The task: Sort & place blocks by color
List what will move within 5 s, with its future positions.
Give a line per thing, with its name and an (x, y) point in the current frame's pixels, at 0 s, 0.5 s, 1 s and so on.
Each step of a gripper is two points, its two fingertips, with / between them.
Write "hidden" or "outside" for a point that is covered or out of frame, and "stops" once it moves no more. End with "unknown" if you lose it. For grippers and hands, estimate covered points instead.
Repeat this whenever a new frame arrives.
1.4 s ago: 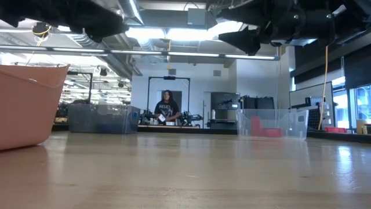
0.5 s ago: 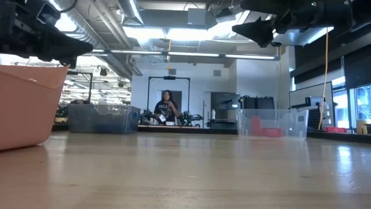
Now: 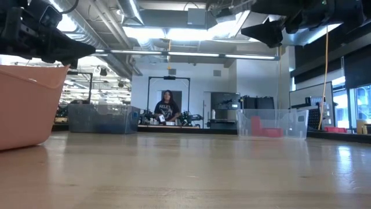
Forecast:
robot's right gripper: (250, 9)/(240, 32) (254, 21)/(248, 40) (272, 31)/(267, 49) (271, 40)/(269, 48) (277, 43)/(277, 43) (290, 47)/(290, 47) (295, 50)/(294, 50) stops

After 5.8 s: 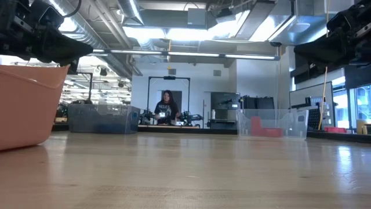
yellow block: hidden hidden hidden hidden hidden hidden hidden hidden (256, 87) (161, 41) (143, 19)
robot's left gripper: (92, 50)/(91, 49) (94, 51)/(93, 50) (95, 49)/(95, 49) (95, 49)/(95, 49) (97, 52)/(97, 52) (97, 52)/(97, 52) (97, 52)/(97, 52) (97, 52)/(97, 52) (98, 37)/(97, 35) (108, 39)/(101, 23) (132, 33)/(127, 17)
robot's right gripper: (295, 49)/(294, 50) (295, 43)/(294, 44) (297, 26)/(296, 27) outside (295, 18)/(294, 39) outside outside outside (215, 83)/(218, 90) (157, 30)/(158, 38) (140, 6)/(142, 14)

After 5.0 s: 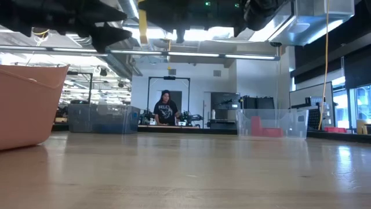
yellow block: (143, 19) (142, 20) (142, 21) (142, 23) (117, 18) (92, 13) (67, 8) (8, 31) hidden hidden hidden
robot's left gripper: (132, 33)/(127, 17) (147, 29)/(142, 12) (158, 30)/(156, 18) (157, 35)/(156, 28) (132, 39)/(131, 34) (118, 32)/(116, 25) (86, 20)/(76, 8) outside outside (98, 15)/(86, 7) (96, 51)/(96, 50)
robot's right gripper: (140, 6)/(142, 14) (140, 0)/(142, 8) outside/(142, 5) (140, 0)/(142, 11) (171, 15)/(173, 31) (223, 14)/(219, 35) (224, 22)/(221, 42) (224, 27)/(221, 45) stops

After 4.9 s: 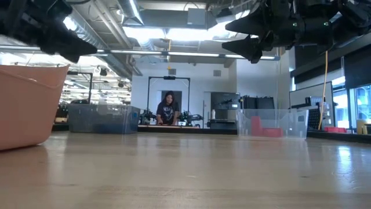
robot's right gripper: (224, 28)/(221, 46) (224, 35)/(222, 50) (235, 70)/(235, 70) (274, 59)/(274, 59) (288, 56)/(288, 56) (309, 42)/(308, 43) stops

